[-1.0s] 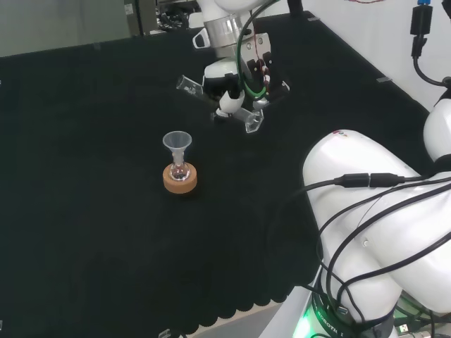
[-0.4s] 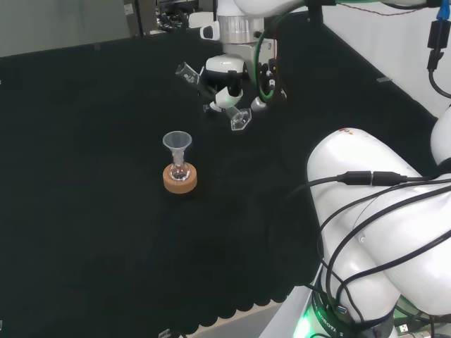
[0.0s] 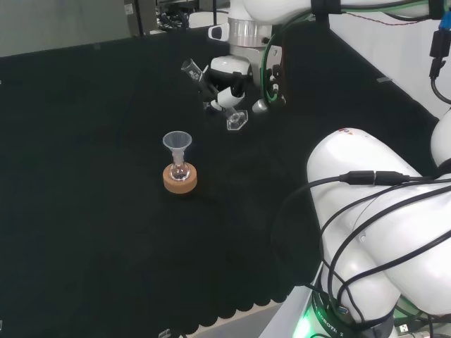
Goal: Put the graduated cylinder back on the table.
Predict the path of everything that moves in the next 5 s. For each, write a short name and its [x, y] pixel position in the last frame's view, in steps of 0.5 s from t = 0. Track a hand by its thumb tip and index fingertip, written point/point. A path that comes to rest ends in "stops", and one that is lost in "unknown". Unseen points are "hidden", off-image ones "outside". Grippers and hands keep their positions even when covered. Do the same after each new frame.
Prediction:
clear glass graduated cylinder: [214, 94] [206, 92] [197, 99] [194, 103] [196, 105] [198, 106] [200, 107] [202, 108] [206, 107] stops
white and black robot hand: [208, 106]/[206, 88] [199, 103]/[198, 86] [190, 108]/[188, 92] [186, 112]/[186, 96] [188, 114]/[188, 98] [190, 115]/[190, 100] [191, 116]/[191, 101] [193, 116]/[193, 102] [196, 116]/[195, 102] [198, 115]/[193, 104] [197, 114]/[191, 99]

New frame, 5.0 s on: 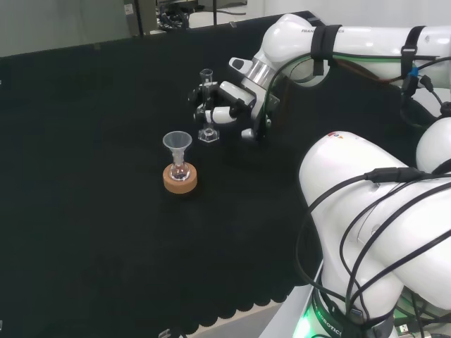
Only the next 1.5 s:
white and black robot hand: [197, 114]/[191, 99] [197, 106]/[193, 80] [206, 93]/[204, 63] [218, 71]/[218, 37]

